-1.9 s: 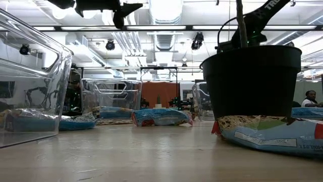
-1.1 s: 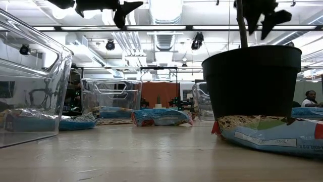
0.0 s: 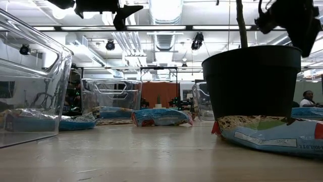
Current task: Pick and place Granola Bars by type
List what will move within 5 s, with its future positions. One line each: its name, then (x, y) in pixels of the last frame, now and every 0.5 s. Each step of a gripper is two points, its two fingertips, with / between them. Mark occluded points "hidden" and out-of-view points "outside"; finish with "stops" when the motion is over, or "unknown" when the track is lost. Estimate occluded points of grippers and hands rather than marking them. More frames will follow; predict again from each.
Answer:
blue granola bar: (305, 113) (305, 113) (305, 113) (305, 113) (305, 112) (304, 111) (303, 107) (308, 84) (306, 67) hidden hidden
robot's right gripper: (300, 51)/(306, 56) (296, 82)/(303, 87) (307, 104)/(308, 105) (300, 111)/(302, 110) (307, 115)/(309, 114) (315, 115)/(315, 115) (316, 109)/(316, 109) outside outside (289, 52)/(289, 52) (243, 53)/(243, 53)

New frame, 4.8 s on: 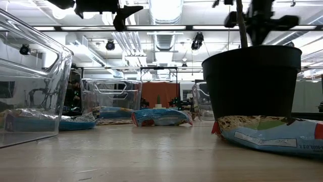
robot's right gripper: (257, 52)/(257, 52) (242, 64)/(242, 64) (235, 84)/(235, 84) (237, 102)/(237, 102) (235, 105)/(235, 105) (232, 102)/(239, 103) (236, 75)/(243, 76) (279, 52)/(288, 52) outside outside outside

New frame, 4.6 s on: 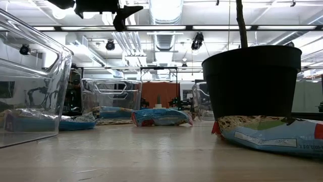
blue granola bar: (277, 135) (277, 135) (277, 135) (277, 135) (275, 135) (272, 134) (271, 133) hidden hidden hidden (315, 69)

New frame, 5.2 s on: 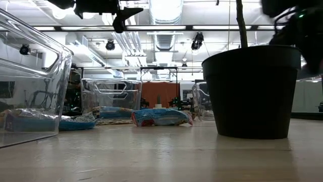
robot's right gripper: (318, 72)/(318, 72) (258, 72)/(258, 72) (226, 78)/(226, 78) (226, 94)/(226, 94) (227, 106)/(227, 106) (226, 106)/(230, 107) (223, 94)/(230, 96) (216, 77)/(217, 77) (197, 60)/(195, 61) (193, 72)/(187, 74) (189, 84)/(180, 87)

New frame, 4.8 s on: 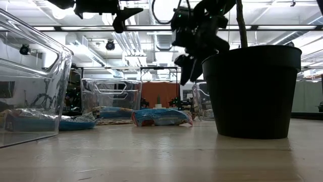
blue granola bar: (161, 117) (161, 117) (161, 117) (161, 117) (161, 117) (164, 116) (166, 100) (166, 72) (198, 73) hidden hidden
robot's right gripper: (191, 80)/(183, 83) (184, 87)/(174, 91) (186, 96)/(174, 101) (184, 101)/(172, 106) (186, 115)/(176, 119) (183, 118)/(181, 119) (186, 102)/(185, 102) (176, 73)/(176, 74) (201, 70)/(202, 70) (213, 84)/(213, 84) (215, 96)/(215, 96)

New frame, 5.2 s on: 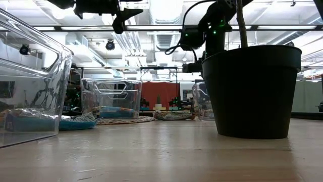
robot's right gripper: (211, 96)/(211, 96) (208, 93)/(208, 93) (211, 79)/(211, 79) (218, 75)/(218, 75) (218, 90)/(219, 90) (216, 93)/(219, 93) (209, 78)/(213, 79) (213, 80)/(215, 80) (216, 92)/(218, 91) (218, 107)/(220, 106) (223, 113)/(225, 113)

